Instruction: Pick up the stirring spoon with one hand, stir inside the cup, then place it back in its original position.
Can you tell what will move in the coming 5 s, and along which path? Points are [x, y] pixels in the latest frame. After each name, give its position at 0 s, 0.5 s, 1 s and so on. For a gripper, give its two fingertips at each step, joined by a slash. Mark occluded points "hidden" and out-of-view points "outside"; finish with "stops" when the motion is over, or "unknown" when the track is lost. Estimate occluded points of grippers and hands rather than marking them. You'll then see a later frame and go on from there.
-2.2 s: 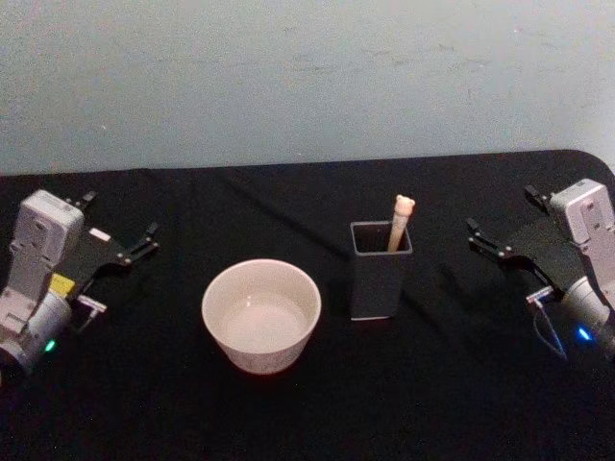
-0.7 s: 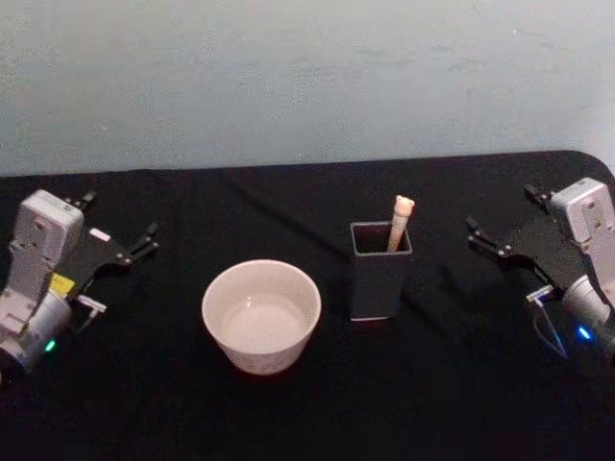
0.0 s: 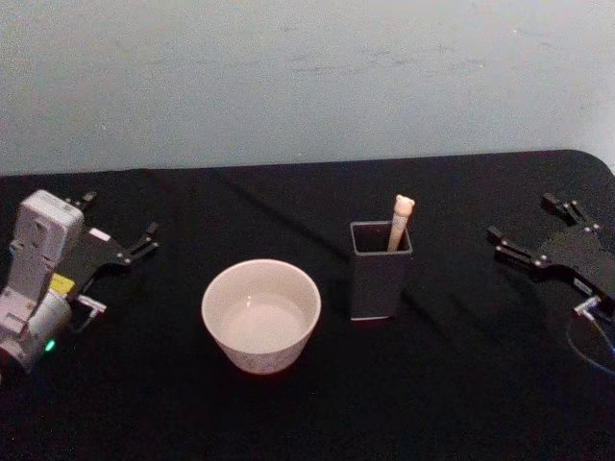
robot's right gripper: [495, 231]/[547, 200] [468, 248]/[515, 215] [431, 245]/[474, 211] [403, 237]/[444, 204] [387, 230]/[428, 197] [383, 225]/[425, 194] [384, 224]/[425, 193] [385, 222]/[423, 194] [395, 215]/[413, 201] [401, 212]/[410, 205] [400, 213]/[409, 206]

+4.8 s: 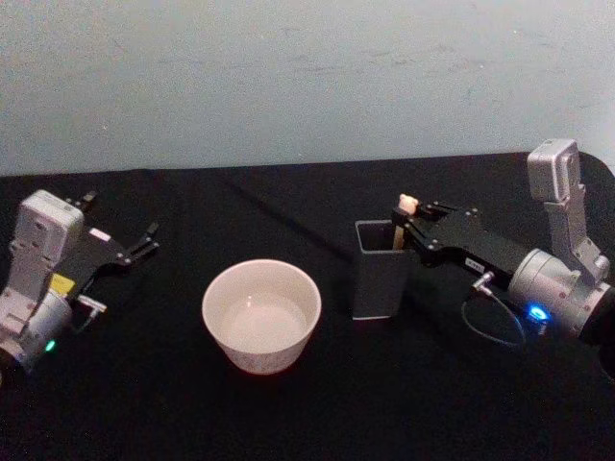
metal spoon with cream bear handle: [394, 255] [396, 254] [403, 226] [377, 213] [350, 200] [324, 199] [298, 248] [282, 287] [264, 306] [262, 305] [276, 296]
robot's right gripper: [401, 212]/[410, 205] [402, 210]/[411, 203] [416, 176]/[426, 169] [426, 117]/[436, 111] [398, 108]/[407, 103] [332, 152]/[342, 145] [293, 209]/[302, 199] [281, 253]/[289, 242] [260, 278]/[268, 266] [235, 267]/[243, 255] [241, 228]/[250, 218]

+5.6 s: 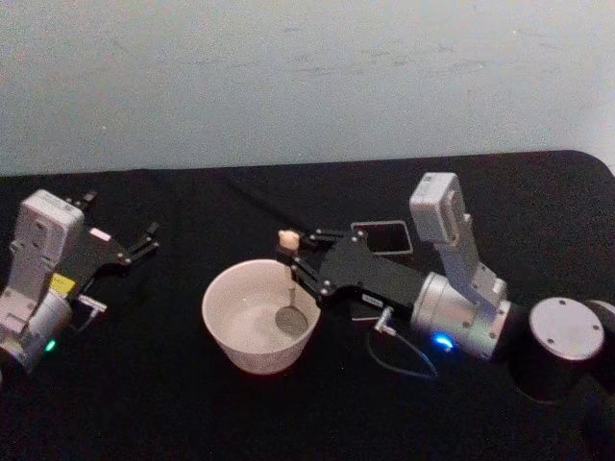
metal spoon with cream bear handle: [291, 285] [272, 278] [253, 271] [274, 266] [287, 288] [261, 300] [245, 290] [263, 286] [281, 282] [296, 248] [310, 207]
robot's right gripper: [283, 250]/[291, 238] [262, 277]/[269, 265] [240, 242]/[249, 232] [272, 225]/[281, 214] [291, 254]/[300, 243] [253, 272]/[261, 260] [232, 236]/[241, 226] [270, 217]/[279, 207] [280, 242]/[288, 231] [279, 219]/[288, 210] [312, 162]/[322, 157]

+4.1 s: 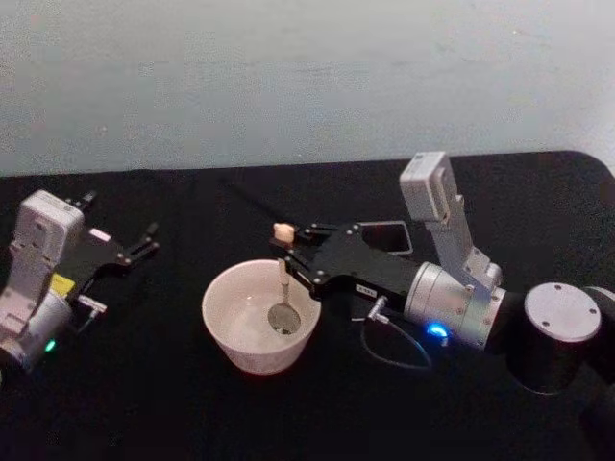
metal spoon with cream bear handle: [284, 281] [299, 240] [313, 199] [372, 163] [397, 171] [395, 198] [389, 227] [386, 248] [384, 257] stops
robot's right gripper: [278, 242]/[287, 232] [282, 211]/[292, 202] [323, 148]/[334, 143] [396, 104]/[406, 101] [421, 121]/[432, 117] [410, 148]/[420, 144] [400, 182]/[410, 177] [396, 207]/[405, 202] [395, 216]/[404, 211] [395, 215]/[404, 211] [385, 218]/[410, 205]

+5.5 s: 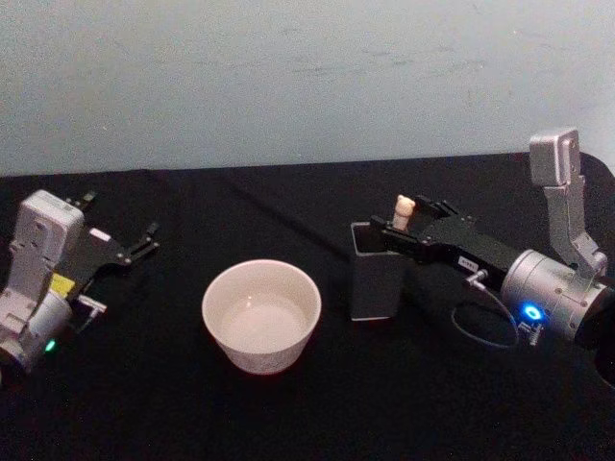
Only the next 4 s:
robot's right gripper: [377, 223]/[420, 202] [390, 196]/[437, 179] [458, 124]/[521, 115] [453, 208]/[513, 191] [455, 217]/[513, 200] stops

